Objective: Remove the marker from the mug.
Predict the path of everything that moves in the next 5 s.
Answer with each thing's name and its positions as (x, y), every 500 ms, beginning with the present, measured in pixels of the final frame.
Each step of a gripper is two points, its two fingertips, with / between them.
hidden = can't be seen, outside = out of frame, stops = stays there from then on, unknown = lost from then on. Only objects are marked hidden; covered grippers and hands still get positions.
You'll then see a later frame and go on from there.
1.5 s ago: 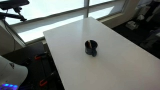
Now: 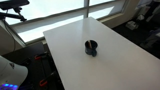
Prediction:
gripper: outside outside (86, 6)/outside (94, 18)/(87, 6) (94, 23)/(88, 12) (95, 23)/(88, 12) (97, 30)/(92, 19) (99, 29)/(95, 18) (97, 31)/(94, 20) (94, 34)/(92, 23) (91, 38)/(90, 28)

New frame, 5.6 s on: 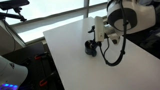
gripper: (89, 44)/(89, 33) (93, 45)/(92, 35) (96, 42)/(95, 32) (94, 41)/(93, 31) (94, 42)/(93, 32) (94, 45)/(93, 35) (95, 44)/(94, 35) (93, 45)/(93, 35) (90, 43)/(90, 33) (89, 44)/(90, 35) (89, 46)/(90, 37)

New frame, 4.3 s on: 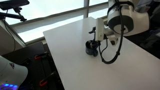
marker with red cap: (91, 46) (92, 45) (92, 45) (93, 45) (94, 45) (97, 44) (99, 42) (101, 37) (102, 31) (98, 30) (90, 35)
dark blue mug: (92, 48) (93, 48) (94, 47) (95, 47) (96, 46) (98, 46) stops
gripper: (89, 44)/(89, 34) (89, 46)/(90, 36) (88, 44)/(89, 39) (89, 43)/(89, 40) (89, 43)/(89, 40) (93, 42)/(93, 40) (95, 41)/(95, 38) (98, 38)/(98, 35) (100, 30)/(100, 27) (96, 29)/(96, 26) (87, 35)/(86, 33)

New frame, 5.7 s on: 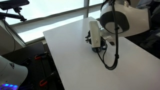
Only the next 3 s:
marker with red cap: (88, 40) (88, 41) (88, 42) (89, 43) (90, 46) stops
gripper: (87, 41)/(86, 38) (87, 43)/(87, 40) (88, 44)/(88, 41) (88, 44)/(88, 41) (89, 47)/(88, 41) stops

